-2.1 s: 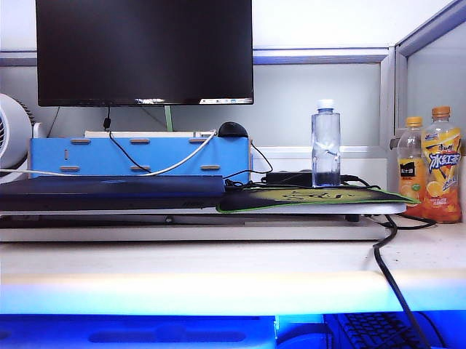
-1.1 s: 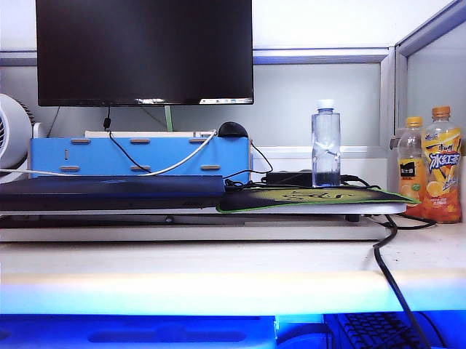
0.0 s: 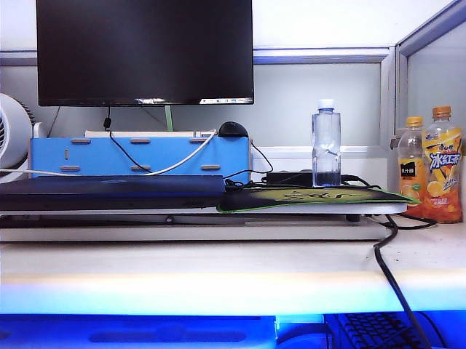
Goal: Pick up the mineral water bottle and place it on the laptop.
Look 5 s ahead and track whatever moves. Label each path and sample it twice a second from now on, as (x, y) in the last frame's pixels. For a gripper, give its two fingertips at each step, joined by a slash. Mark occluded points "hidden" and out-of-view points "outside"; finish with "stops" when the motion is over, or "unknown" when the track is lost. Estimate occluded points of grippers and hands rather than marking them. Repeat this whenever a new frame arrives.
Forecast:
clear mineral water bottle with white cap: (326, 145) (326, 145) (326, 145) (326, 145) (326, 145) (326, 145) (325, 143) (298, 121) (224, 78) (191, 122) (164, 126)
robot's right gripper: outside outside (383, 8)/(430, 27) (341, 114)/(389, 101) (308, 143)/(348, 131) (314, 147)/(350, 135) (318, 145)/(332, 140) (302, 102)/(315, 100) (213, 65)/(225, 71) (175, 117)/(188, 122) (158, 123)/(172, 123)

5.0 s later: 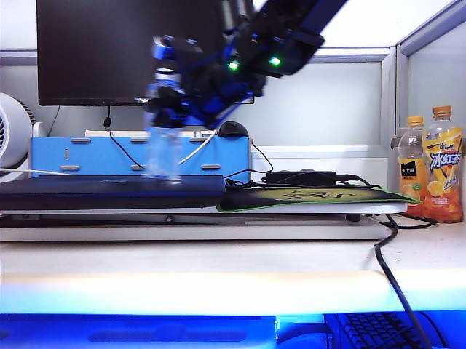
robot's right gripper: (154, 123)/(168, 123) (151, 125)/(165, 124) (134, 98)/(173, 96) outside outside outside outside outside outside outside outside

